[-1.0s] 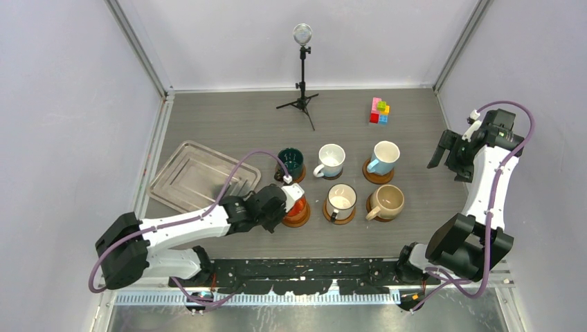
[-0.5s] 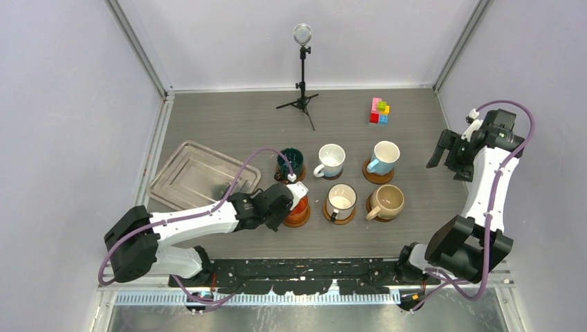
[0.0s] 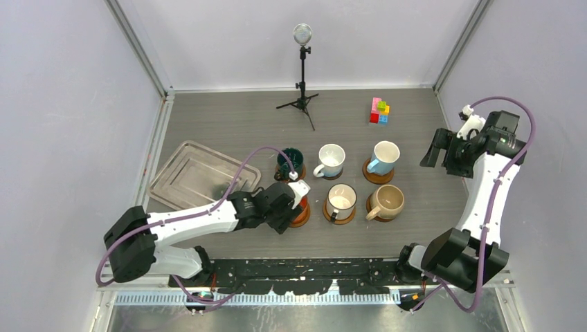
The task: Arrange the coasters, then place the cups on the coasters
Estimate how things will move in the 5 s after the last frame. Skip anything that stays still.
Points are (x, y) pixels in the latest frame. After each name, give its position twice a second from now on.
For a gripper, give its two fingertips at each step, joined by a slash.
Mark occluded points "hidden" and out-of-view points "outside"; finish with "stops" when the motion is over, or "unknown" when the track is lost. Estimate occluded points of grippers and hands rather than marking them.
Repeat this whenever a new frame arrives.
robot's left gripper: (277, 211)/(288, 223) (252, 169)/(276, 184) (224, 168)/(250, 170) (215, 173)/(240, 172) (210, 170)/(236, 169) (210, 170)/(236, 169) (196, 165)/(221, 173) (192, 159)/(216, 153) (197, 150)/(217, 145) (207, 149)/(221, 147) (210, 154)/(218, 151)
robot's right gripper: (422, 163)/(447, 171) (388, 168)/(409, 159) (356, 214)/(359, 206) (343, 218)/(345, 210) (337, 218)/(339, 211) (333, 219)/(334, 211) (330, 225)/(331, 207) (329, 206)/(336, 187) (334, 183)/(346, 168) (342, 179)/(356, 165) (344, 178)/(358, 163)

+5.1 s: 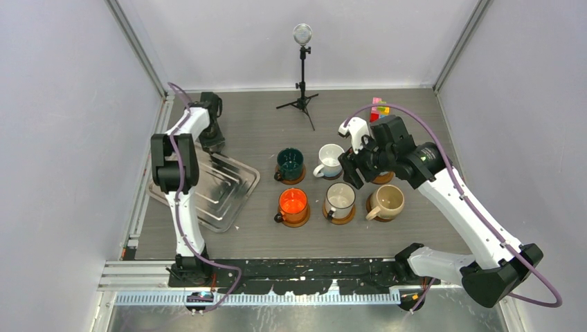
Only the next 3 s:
robot's left gripper: (212, 154)/(219, 152) (224, 159)/(229, 159) (233, 178)/(237, 179) (241, 179)/(245, 180) (233, 160)/(258, 163) (200, 129)/(225, 128) (198, 164)/(222, 162)
robot's right gripper: (345, 178)/(358, 164) (346, 179)/(359, 164) (346, 179)/(359, 164) (346, 179)/(360, 164) (345, 177)/(362, 160) (371, 135)/(392, 131) (408, 129)/(429, 134)

